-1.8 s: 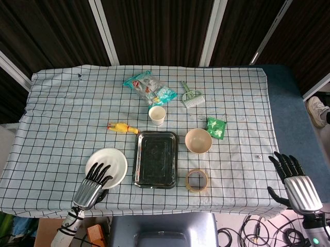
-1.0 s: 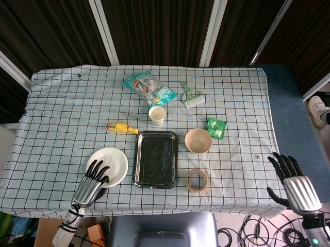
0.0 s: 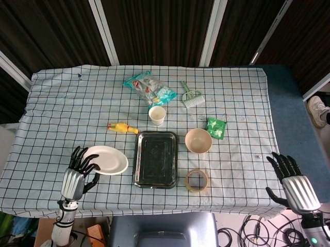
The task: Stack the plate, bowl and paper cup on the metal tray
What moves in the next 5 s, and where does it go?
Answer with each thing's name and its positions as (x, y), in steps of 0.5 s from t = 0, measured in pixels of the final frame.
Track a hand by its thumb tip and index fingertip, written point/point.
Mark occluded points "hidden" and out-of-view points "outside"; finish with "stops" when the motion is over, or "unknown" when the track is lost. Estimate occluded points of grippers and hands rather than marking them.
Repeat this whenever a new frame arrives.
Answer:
white plate: (105, 160) (129, 158) (148, 159) (152, 161) (150, 161) (149, 161) (149, 162) stops
left hand: (98, 172)/(100, 169) (122, 169)/(124, 166) (140, 170)/(142, 167) (143, 175)/(145, 171) (140, 176)/(142, 173) (139, 176)/(142, 171) (138, 179)/(144, 165) (137, 181)/(144, 159) (129, 178)/(136, 157) (122, 176)/(130, 157) (122, 177)/(131, 158)
right hand: (267, 188)/(267, 157) (270, 186)/(272, 155) (275, 184)/(278, 153) (279, 184)/(284, 152) (282, 185)/(287, 153) (282, 186)/(288, 154) (282, 187)/(287, 154) stops

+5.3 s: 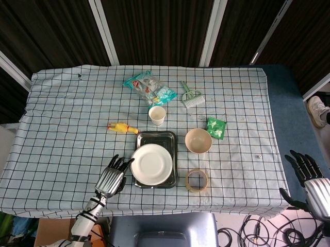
beige bowl: (199, 141) (199, 141) (199, 141) (199, 141) (199, 142) (200, 142) (199, 141) (199, 141) (196, 141) (189, 140) (164, 150)
left hand: (125, 178)/(134, 159) (127, 175)/(136, 157) (112, 173)/(119, 152) (69, 186)/(70, 161) (65, 185)/(65, 160) (64, 185)/(65, 160) (65, 184)/(66, 160) (66, 185)/(67, 160) (65, 184)/(66, 159) stops
right hand: (280, 188)/(285, 155) (281, 188)/(285, 155) (277, 190)/(279, 157) (240, 168)/(233, 141) (214, 151)/(208, 137) (205, 151)/(200, 141) (207, 153)/(202, 143) (207, 154)/(204, 147) (202, 153)/(202, 151) (193, 154)/(194, 152) (171, 164)/(171, 161)

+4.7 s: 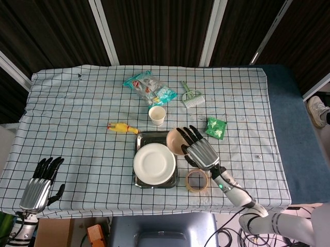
beige bowl: (180, 142) (154, 156) (150, 161) stops
white paper cup: (157, 115) (157, 115) (157, 115) (157, 115) (157, 115) (157, 115) (157, 115) (158, 116) (158, 116) (152, 118) (145, 136)
left hand: (63, 184)/(64, 159) (63, 186)/(64, 161) (63, 186)/(64, 161) (61, 184)/(61, 159) (57, 183)/(57, 157) (53, 180)/(52, 154) (51, 179)/(49, 153) (50, 179)/(48, 153) (50, 179)/(48, 153) (52, 180)/(51, 154) (55, 181)/(53, 156)
right hand: (186, 156)/(186, 153) (162, 170)/(161, 166) (157, 173)/(155, 170) (165, 153)/(160, 143) (171, 133)/(165, 118) (168, 125)/(163, 110) (162, 125)/(158, 112) (159, 126)/(156, 115) (159, 123)/(157, 114) (154, 124)/(153, 116) (150, 143)/(148, 137)

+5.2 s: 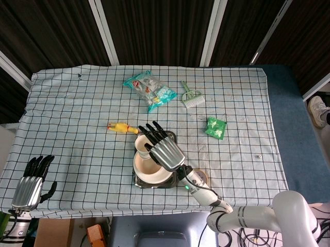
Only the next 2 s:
white paper cup: (144, 146) (150, 157) stops
right hand: (150, 153)/(148, 148) (154, 164)/(150, 160) (155, 168)/(151, 162) (158, 170)/(146, 157) (222, 168)/(215, 147)

